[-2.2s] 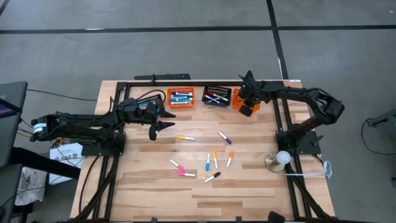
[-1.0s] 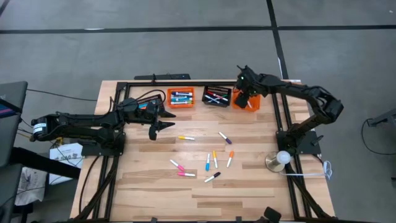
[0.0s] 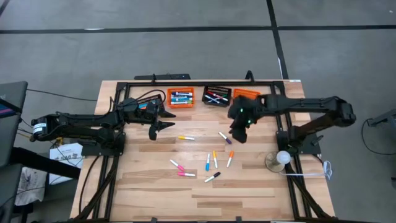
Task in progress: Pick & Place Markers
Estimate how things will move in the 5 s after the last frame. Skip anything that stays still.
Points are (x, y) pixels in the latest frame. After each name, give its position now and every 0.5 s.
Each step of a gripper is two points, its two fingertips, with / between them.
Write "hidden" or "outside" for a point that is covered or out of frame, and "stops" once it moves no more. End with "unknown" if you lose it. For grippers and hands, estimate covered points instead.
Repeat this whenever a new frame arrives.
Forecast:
robot's right gripper: (230, 132)/(230, 128) (227, 139)/(229, 135) (224, 139)/(226, 134) (221, 140)/(224, 133) (223, 139)/(226, 132) (224, 139)/(228, 133) (226, 136)/(228, 134) (224, 135)/(225, 132) (226, 135)/(228, 130) stops

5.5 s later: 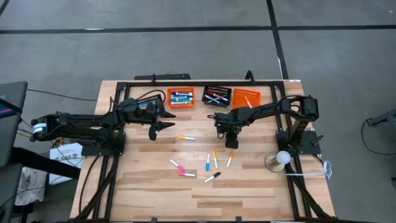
robot's right gripper: (229, 137)/(229, 134) (227, 135)/(228, 134) (227, 131)/(227, 130) (232, 126)/(233, 125) (230, 121)/(230, 121) (233, 123)/(233, 123) (242, 106)/(243, 105) (243, 92)/(244, 91) (243, 96)/(243, 95) (243, 100)/(244, 99) (242, 100)/(243, 98)

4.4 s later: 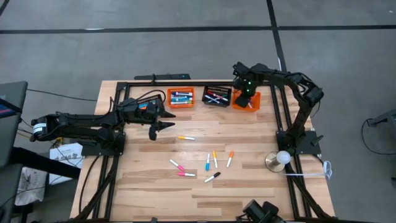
robot's left gripper: (176, 117)/(175, 124) (176, 117)/(175, 124) (176, 117)/(175, 124) (176, 117)/(175, 124) (176, 117)/(175, 124) (176, 117)/(175, 124) (176, 117)/(175, 124) (176, 117)/(175, 124) (176, 118)/(175, 125) (172, 122)/(169, 129) (167, 123)/(165, 130)
robot's right gripper: (244, 101)/(244, 100) (242, 100)/(243, 99) (241, 100)/(243, 97) (239, 95)/(241, 92) (234, 119)/(236, 115) (232, 141)/(236, 138) (231, 158)/(234, 155) (230, 156)/(234, 155) (226, 159)/(234, 158) (228, 160)/(236, 159) (227, 156)/(234, 156)

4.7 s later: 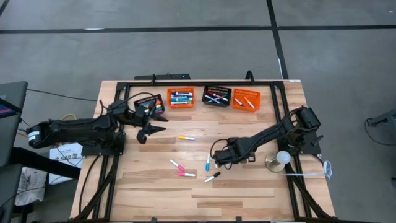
orange-capped marker: (230, 159) (230, 159) (230, 159) (232, 159) (232, 145) (232, 127) (236, 119) (242, 113) hidden (250, 98) (249, 98)
robot's right gripper: (228, 160)/(236, 160) (226, 157)/(233, 157) (229, 157)/(234, 158) (232, 157)/(233, 157) (229, 150)/(230, 150) (228, 126)/(229, 126) (240, 109)/(241, 108) (241, 109)/(241, 109) (244, 97)/(246, 97) (247, 95)/(248, 94) (245, 97)/(245, 96)

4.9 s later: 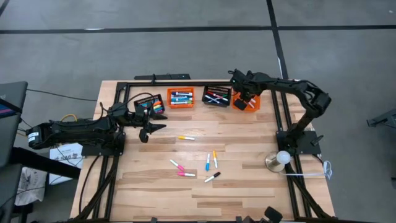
orange-capped marker: (249, 98) hidden hidden (241, 102) hidden hidden (241, 102) stops
robot's left gripper: (168, 119)/(166, 126) (168, 119)/(166, 126) (168, 119)/(166, 126) (168, 119)/(166, 125) (175, 124)/(173, 130) (183, 131)/(182, 137) (185, 131)/(184, 136) (188, 134)/(188, 140) stops
robot's right gripper: (245, 97)/(246, 96) (242, 99)/(243, 97) (241, 99)/(243, 94) (233, 90)/(237, 86) (225, 96)/(229, 92) (225, 103)/(229, 100) (227, 100)/(231, 97) (238, 103)/(240, 101) (239, 115)/(240, 112) stops

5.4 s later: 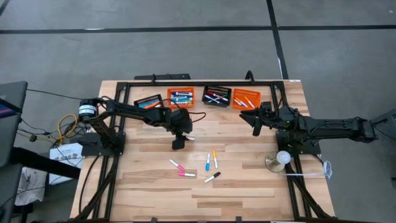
yellow-capped marker: (186, 138) (186, 138) (186, 138) (186, 137) (193, 128) (200, 118) (207, 105) stops
robot's left gripper: (189, 134)/(189, 140) (188, 137)/(188, 143) (186, 136)/(186, 142) (185, 137)/(185, 140) (187, 137)/(187, 139) (200, 120)/(200, 122) (207, 106)/(207, 108) stops
robot's right gripper: (239, 115)/(240, 112) (239, 115)/(240, 112) (239, 115)/(240, 112) (239, 115)/(240, 112) (240, 114)/(240, 112) (238, 112)/(239, 110) (227, 109)/(229, 104) (215, 104)/(217, 97) (211, 106)/(213, 98) (205, 105)/(206, 97) (206, 102)/(206, 99)

